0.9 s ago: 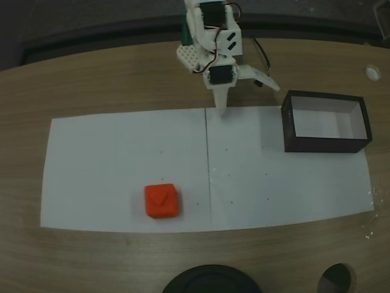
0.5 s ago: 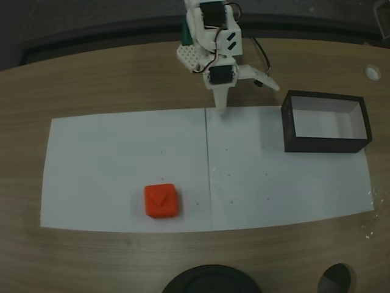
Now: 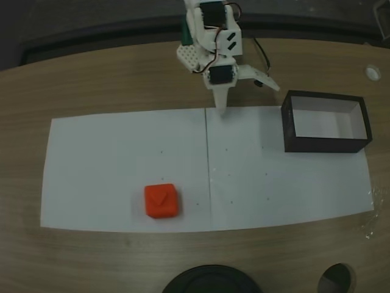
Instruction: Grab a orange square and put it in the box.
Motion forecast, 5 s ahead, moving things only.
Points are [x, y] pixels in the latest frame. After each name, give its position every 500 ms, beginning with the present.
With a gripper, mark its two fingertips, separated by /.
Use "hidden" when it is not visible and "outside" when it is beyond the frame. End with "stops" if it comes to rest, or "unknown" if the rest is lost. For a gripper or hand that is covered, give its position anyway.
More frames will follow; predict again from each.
orange cube: [161, 201] [161, 201] [161, 201] [161, 201] [161, 201] [161, 201] [161, 197] [313, 110] [350, 65] [347, 73] [344, 90]
gripper: [226, 123]/[226, 123] [217, 128]/[213, 126] [195, 119]/[196, 119] [191, 193]/[195, 169] [159, 208]/[168, 183] [164, 211]/[172, 186] [163, 215]/[167, 201] [295, 177]/[284, 166] [375, 46]/[363, 46] [371, 78]/[358, 77] [369, 86]/[357, 86]

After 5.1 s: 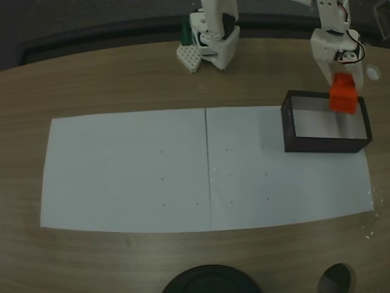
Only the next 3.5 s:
orange cube: [343, 94] [336, 104] [322, 117] [319, 120] stops
gripper: [368, 89]/[356, 89] [360, 105]/[347, 103] [360, 104]/[338, 100] [331, 119]/[330, 118] [236, 48]/[236, 48] [201, 45]/[201, 45] [220, 117]/[220, 117] [221, 124]/[221, 124]

